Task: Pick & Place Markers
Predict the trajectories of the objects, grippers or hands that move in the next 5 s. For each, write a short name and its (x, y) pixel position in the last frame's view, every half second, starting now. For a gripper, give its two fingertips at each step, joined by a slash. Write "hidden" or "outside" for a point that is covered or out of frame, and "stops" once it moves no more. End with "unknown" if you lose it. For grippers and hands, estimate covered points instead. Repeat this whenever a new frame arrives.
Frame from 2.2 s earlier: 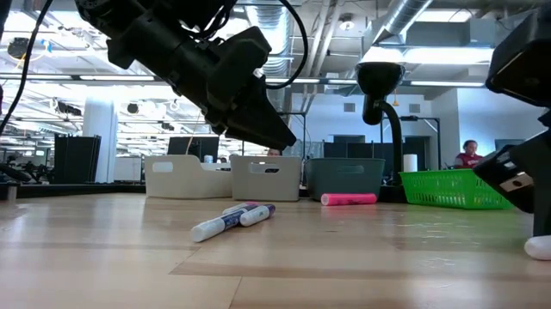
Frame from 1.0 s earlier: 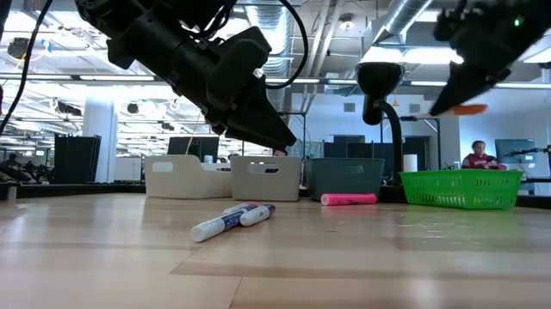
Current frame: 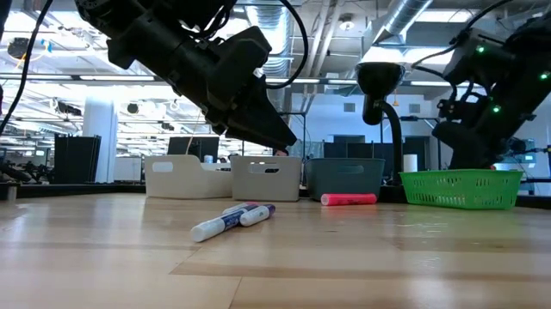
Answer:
white marker with pink cap: (241, 209) (241, 209) (241, 209) (241, 209) (240, 209) (235, 207) (221, 206) (216, 203) (219, 200) (234, 185) (243, 172)
blue Expo marker: (225, 222) (225, 222) (225, 222) (225, 222) (221, 222) (205, 220) stops
robot's left gripper: (285, 146)/(293, 142) (285, 146)/(293, 142) (284, 146)/(292, 141) (233, 175)/(237, 173) (238, 199)/(248, 202) (240, 209)/(247, 216) (236, 159)/(243, 158) (184, 207)/(188, 214) (197, 207)/(197, 208) (219, 188)/(219, 188) (230, 174)/(230, 174)
robot's right gripper: (449, 181)/(452, 181) (450, 186)/(455, 185) (417, 149)/(425, 150) (412, 139)/(418, 143) (400, 120)/(404, 127) (400, 122)/(404, 129) (391, 139)/(396, 144) (369, 126)/(373, 134) (321, 120)/(320, 125) (268, 166)/(268, 167) (259, 177)/(259, 176)

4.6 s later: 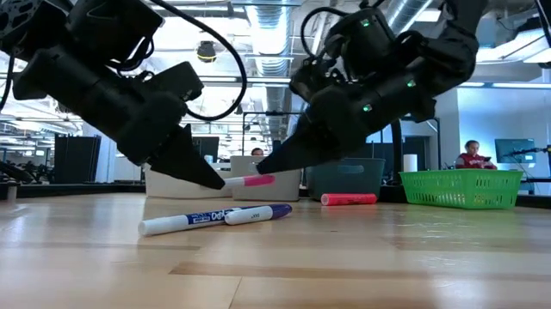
white marker with pink cap: (238, 182) (244, 170) (244, 170) (274, 169) (385, 110) (455, 150) hidden hidden hidden hidden hidden
robot's left gripper: (220, 186)/(221, 186) (230, 173)/(231, 173) (231, 174)/(231, 174) (230, 173)/(233, 173) (230, 172)/(233, 172) (230, 172)/(233, 172) (231, 171)/(235, 171) (226, 164)/(227, 154) (205, 158)/(201, 144) (219, 192)/(213, 188) (220, 193)/(216, 192)
robot's right gripper: (262, 170)/(262, 171) (259, 177)/(259, 177) (259, 176)/(258, 176) (281, 173)/(280, 173) (389, 111)/(390, 111) (463, 145)/(466, 144) (470, 172)/(473, 170) (470, 180)/(476, 174) (427, 135)/(434, 132) (406, 127)/(414, 127) (405, 126)/(412, 126)

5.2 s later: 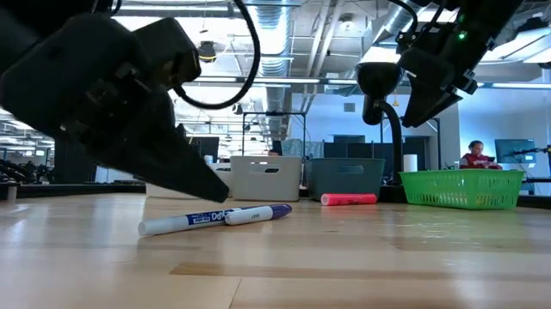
blue Expo marker: (205, 220) (204, 219) (200, 218) (205, 208) (211, 168) (232, 153) (257, 135) (267, 134) (300, 128) (339, 112) hidden
white marker with purple cap: (258, 214) (262, 214) (277, 217) (276, 218) (278, 221) (282, 221) stops
robot's left gripper: (224, 197)/(224, 195) (218, 205)/(220, 206) (197, 224)/(198, 227) (193, 228)/(193, 229) (209, 163)/(209, 163) (226, 158)/(226, 157) (259, 136)/(261, 135) (261, 137)/(262, 135) (260, 133)/(266, 132) (255, 99)/(269, 97) (254, 83)/(267, 79)
robot's right gripper: (405, 126)/(412, 126) (405, 126)/(412, 126) (396, 121)/(402, 122) (391, 111)/(396, 114) (361, 82)/(361, 90) (296, 124)/(295, 127) (289, 130)/(287, 135) (289, 131)/(288, 134) (304, 151)/(303, 151) (354, 78)/(356, 79) (362, 141)/(364, 141)

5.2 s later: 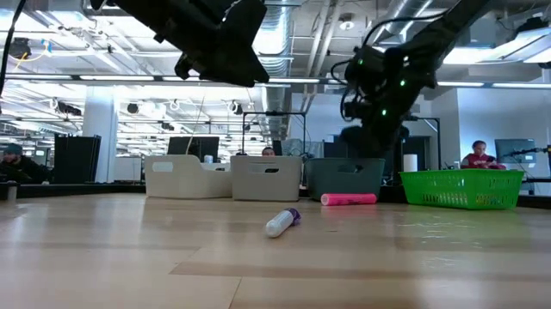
white marker with purple cap: (282, 221) (282, 221) (282, 221) (282, 221) (327, 225) (321, 221) (321, 219) (320, 217) (320, 214) (325, 206) (330, 198)
robot's left gripper: (254, 83)/(267, 80) (253, 93)/(264, 88) (274, 120)/(285, 110) (289, 161)/(302, 150) (267, 213)/(278, 209) (303, 204)/(315, 205) (303, 216)/(315, 215) (293, 242)/(295, 242) (301, 218)/(303, 218) (309, 199)/(312, 198) (314, 193)/(317, 192)
robot's right gripper: (357, 168)/(359, 167) (354, 175)/(360, 169) (337, 111)/(342, 108) (341, 89)/(345, 87) (335, 96)/(339, 96) (335, 96)/(339, 95) (331, 92)/(333, 94) (339, 65)/(333, 71) (384, 124)/(366, 135) (352, 199)/(343, 199) (348, 197)/(344, 196)

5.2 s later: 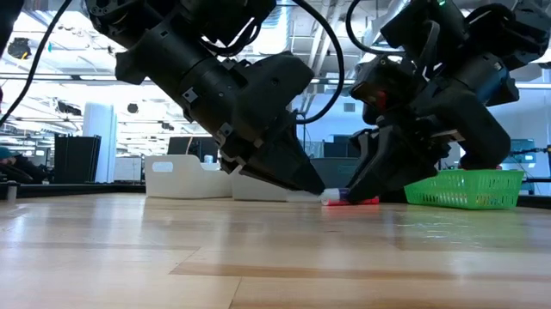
white marker with purple cap: (331, 195) (397, 142) (462, 154) hidden hidden hidden hidden hidden hidden hidden hidden
pink highlighter: (350, 199) (350, 199) (350, 199) (350, 199) (350, 199) (350, 199) (353, 200) (354, 199) (337, 170) (270, 131) (207, 143)
robot's left gripper: (314, 192)/(319, 191) (307, 181)/(320, 180) (308, 180)/(320, 179) (318, 172)/(332, 170) (317, 170)/(331, 170) (325, 169)/(338, 167) (329, 194)/(343, 195) (327, 202)/(333, 203) (335, 174)/(340, 173) (249, 115)/(255, 115) (193, 145)/(199, 146)
robot's right gripper: (350, 199)/(346, 198) (411, 145)/(410, 144) (471, 153)/(475, 152) (467, 169)/(471, 167) (465, 171)/(472, 167) (461, 170)/(469, 166) (441, 154)/(447, 152) (423, 146)/(427, 145) stops

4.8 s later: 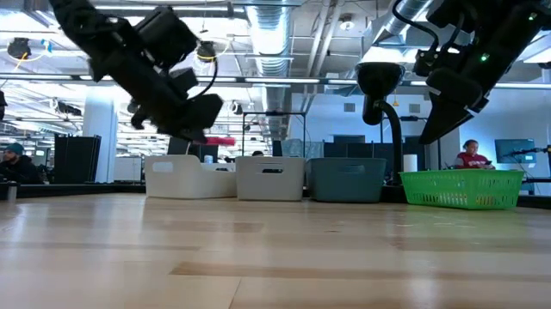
pink highlighter: (211, 140) (204, 147) (202, 150) hidden hidden hidden hidden hidden hidden hidden hidden
robot's left gripper: (200, 139)/(206, 139) (190, 146)/(196, 146) (188, 151)/(197, 151) (198, 84)/(206, 80) (160, 52)/(160, 52) (148, 24)/(148, 24) stops
robot's right gripper: (422, 143)/(425, 143) (421, 143)/(425, 143) (421, 143)/(425, 143) (418, 98)/(419, 100) (462, 1)/(452, 12) (464, 47)/(455, 54) (459, 62)/(451, 70) stops

